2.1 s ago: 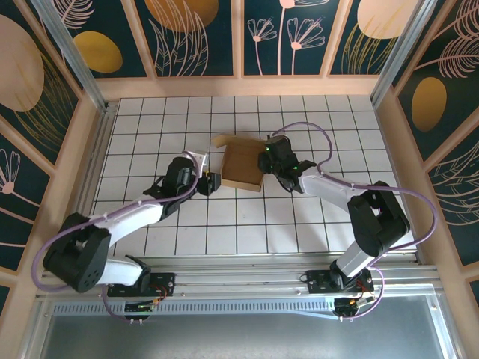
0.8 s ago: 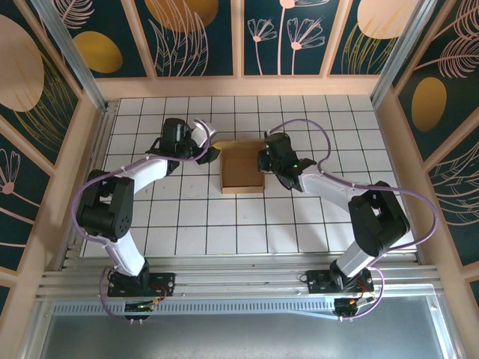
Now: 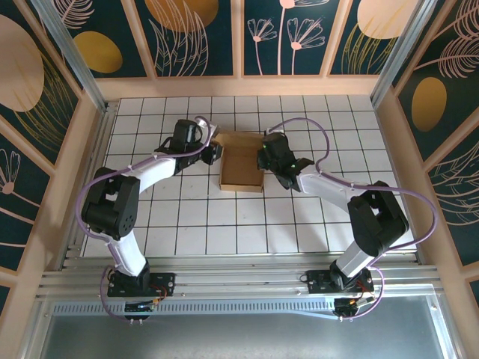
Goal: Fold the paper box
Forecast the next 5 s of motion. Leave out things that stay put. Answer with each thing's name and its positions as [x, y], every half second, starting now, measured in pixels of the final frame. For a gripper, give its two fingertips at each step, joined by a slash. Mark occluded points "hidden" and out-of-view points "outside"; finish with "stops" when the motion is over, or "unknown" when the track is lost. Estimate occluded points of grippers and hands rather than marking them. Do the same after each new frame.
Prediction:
brown cardboard box: [242, 160] [242, 162] [242, 164] [243, 165] [244, 167] [244, 167] [241, 171] [240, 174] stops
robot's left gripper: [219, 148]/[222, 149] [224, 149]/[227, 149] [222, 159]/[230, 161] [215, 168]/[228, 170] [208, 165]/[220, 169] [215, 126]/[225, 121] [213, 168]/[222, 165] [214, 174]/[222, 172] stops
robot's right gripper: [265, 153]/[266, 153] [265, 152]/[267, 152] [264, 157]/[267, 157] [257, 163]/[269, 162] [250, 155]/[272, 151] [276, 126]/[291, 133] [269, 168]/[281, 173] [269, 186]/[282, 189] [257, 162]/[268, 165] [257, 168]/[262, 170] [256, 170]/[264, 174]

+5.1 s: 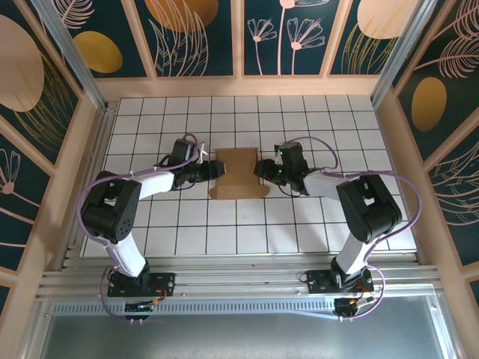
brown cardboard box: [238, 174] [238, 174] [242, 169] [241, 169] [240, 168] [237, 156] [237, 156] [236, 153] [239, 158] [263, 182] [261, 184]
robot's left gripper: [213, 173]/[224, 170] [207, 166]/[218, 163] [208, 168]/[221, 164] [222, 171]/[231, 162] [224, 171]/[229, 163] [222, 161]/[227, 151] [221, 160]/[226, 150] [220, 159]/[226, 146] [180, 116]/[198, 107] [162, 133]/[186, 128] [166, 143]/[188, 136]
robot's right gripper: [255, 169]/[263, 173] [259, 169]/[261, 171] [264, 169]/[264, 169] [264, 169]/[264, 169] [262, 159]/[269, 162] [238, 193]/[255, 169] [237, 179]/[246, 158] [239, 167]/[243, 159] [246, 171]/[249, 160] [262, 193]/[262, 180] [259, 195]/[258, 175]

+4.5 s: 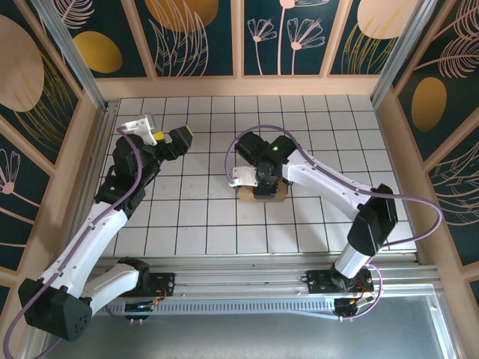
robot's left gripper: [162, 133]/[185, 127] [166, 143]/[188, 136] [182, 150]/[203, 146] [209, 157]/[228, 162] [220, 171]/[234, 174] [229, 174]/[234, 175] [235, 175]/[235, 175] stops
robot's right gripper: [262, 193]/[262, 180] [259, 195]/[258, 175] [249, 166]/[260, 141] [301, 165]/[314, 163] [285, 172]/[295, 168] [287, 170]/[292, 168] [285, 171]/[288, 170] stops

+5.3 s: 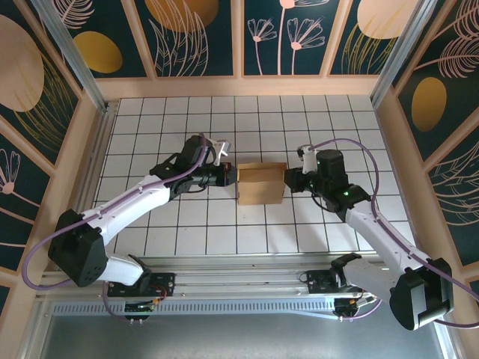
brown cardboard box: [260, 183] [260, 184] [259, 186] [258, 188] [258, 188] [259, 188] [259, 188] [257, 191] [251, 210] [249, 208] [251, 189]
robot's left gripper: [238, 175]/[238, 175] [238, 176]/[239, 176] [234, 180]/[235, 180] [228, 184]/[235, 184] [224, 169]/[233, 168] [222, 170]/[236, 164] [228, 180]/[236, 176] [231, 182]/[236, 179] [209, 221]/[218, 216] [218, 217]/[228, 213] [231, 192]/[239, 189]
robot's right gripper: [284, 173]/[286, 173] [284, 173]/[286, 173] [283, 176]/[285, 175] [281, 178]/[289, 177] [285, 159]/[294, 161] [279, 167]/[289, 172] [278, 177]/[286, 180] [278, 180]/[284, 182] [275, 216]/[284, 220] [272, 215]/[281, 220] [270, 198]/[275, 201]

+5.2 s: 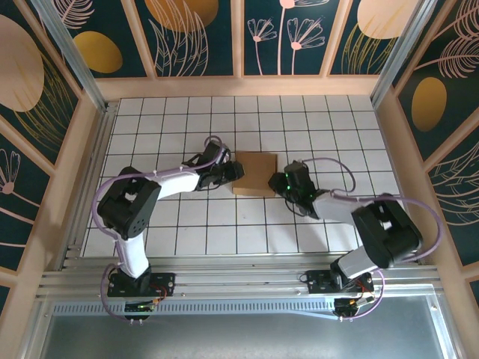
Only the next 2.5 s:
brown cardboard box: [254, 174] [246, 144] [243, 136] stops
robot's left gripper: [234, 175]/[241, 172] [227, 144]/[234, 141] [218, 134]/[231, 128] [165, 152]/[189, 149] [130, 178]/[158, 173] [124, 167]/[150, 162]
robot's right gripper: [272, 180]/[278, 184] [263, 145]/[268, 149] [262, 131]/[276, 139] [326, 163]/[351, 172] [322, 168]/[346, 173] [323, 161]/[349, 165]

